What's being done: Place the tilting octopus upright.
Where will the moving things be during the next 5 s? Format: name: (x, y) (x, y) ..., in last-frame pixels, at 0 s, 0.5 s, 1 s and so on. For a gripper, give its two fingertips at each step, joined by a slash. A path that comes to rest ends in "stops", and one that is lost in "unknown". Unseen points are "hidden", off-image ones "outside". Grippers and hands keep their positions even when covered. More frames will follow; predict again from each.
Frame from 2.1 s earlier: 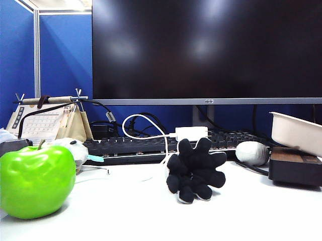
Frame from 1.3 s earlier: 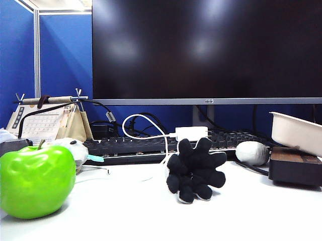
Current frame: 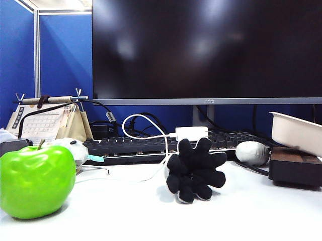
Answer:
grey and black plush octopus: (195, 170) (195, 170) (195, 170) (195, 170) (195, 170) (195, 170) (195, 170) (195, 170) (195, 170) (192, 170) (186, 168)
robot's left gripper: outside outside (97, 45)/(98, 44) (105, 61)/(105, 60) (106, 80)/(111, 75) (108, 79)/(112, 74) (109, 78)/(113, 74) (115, 71)/(120, 66) (113, 74)/(117, 68) stops
robot's right gripper: outside outside (244, 45)/(245, 46) (229, 95)/(230, 96) (210, 113)/(218, 120) (203, 118)/(210, 125) (195, 112)/(202, 119) (185, 119)/(193, 125) (194, 129)/(215, 143) (195, 142)/(218, 155) (196, 156)/(208, 164)

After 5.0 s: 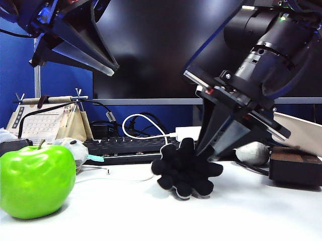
grey and black plush octopus: (186, 168) (185, 166) (191, 162) (192, 146) (184, 140) (182, 147) (181, 150) (183, 152) (187, 154) (193, 158) (197, 162)
robot's left gripper: (113, 74)/(117, 68) (113, 74)/(117, 68) (113, 74)/(117, 68) (113, 74)/(117, 68) (113, 74)/(117, 68) (113, 74)/(117, 68) (113, 74)/(117, 69) (115, 72)/(118, 67) (127, 56)/(129, 51) stops
robot's right gripper: (196, 156)/(208, 163) (196, 154)/(198, 156) (190, 144)/(192, 144) (201, 129)/(202, 129) (192, 128)/(193, 127) (183, 124)/(184, 123) (185, 137)/(187, 136) (192, 150)/(193, 149) (195, 158)/(197, 158) (202, 173)/(204, 172) (195, 186)/(218, 179)

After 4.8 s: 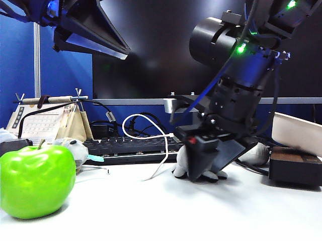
robot's left gripper: (126, 56)/(129, 51) (125, 58)/(127, 54) outside outside outside outside outside outside outside outside outside
robot's right gripper: (191, 182)/(213, 175) (197, 157)/(219, 152) (232, 82)/(241, 84) outside outside outside stops

